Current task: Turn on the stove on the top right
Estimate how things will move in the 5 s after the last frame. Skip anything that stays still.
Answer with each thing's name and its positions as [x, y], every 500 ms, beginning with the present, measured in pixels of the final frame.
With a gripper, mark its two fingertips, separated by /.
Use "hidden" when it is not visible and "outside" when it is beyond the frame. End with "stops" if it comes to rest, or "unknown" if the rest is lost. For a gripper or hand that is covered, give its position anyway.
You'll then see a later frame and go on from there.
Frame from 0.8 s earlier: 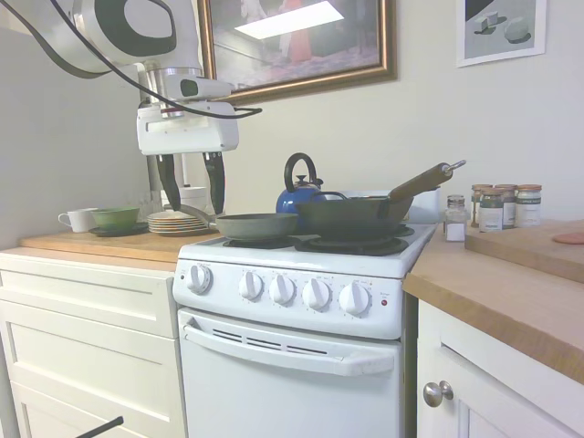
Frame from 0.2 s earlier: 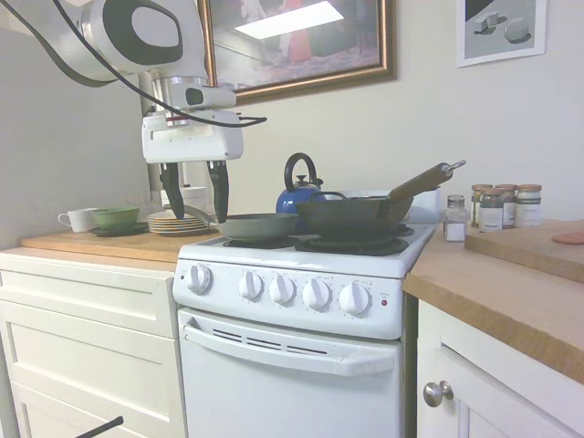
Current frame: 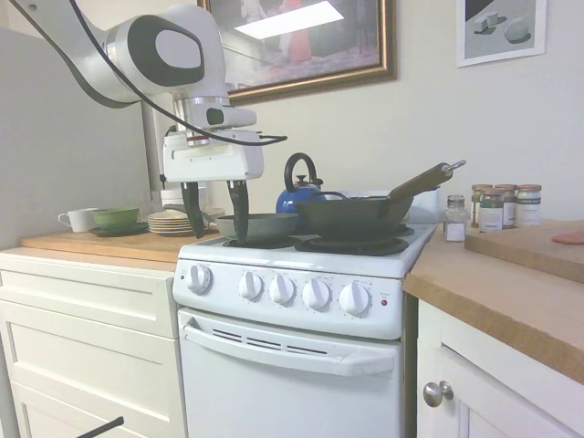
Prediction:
gripper: [238, 236]/[204, 233] [269, 267]/[236, 261] [304, 281]/[269, 273] [301, 283]/[272, 278] [307, 282]/[288, 280] [309, 278]/[308, 278] [319, 282]/[319, 282] [320, 284]/[320, 284] [318, 284]/[318, 284] [311, 282]/[311, 282] [303, 283]/[303, 283]

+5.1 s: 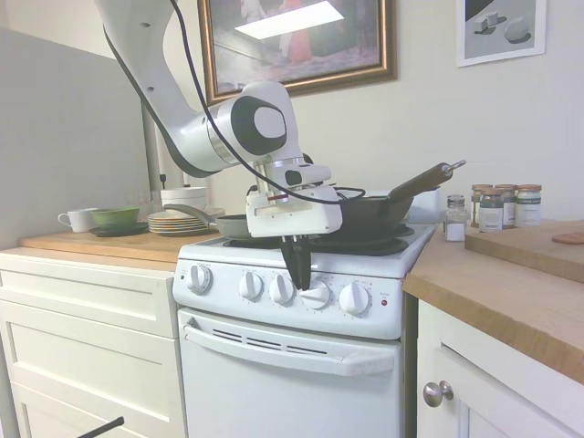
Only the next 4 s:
gripper: [303, 284]/[303, 284] [303, 287]/[303, 287] [304, 298]/[304, 298] [305, 302]/[305, 302] [299, 305]/[299, 305] [280, 296]/[280, 296] [242, 280]/[242, 280] [239, 275]/[232, 274] [246, 268]/[222, 265]

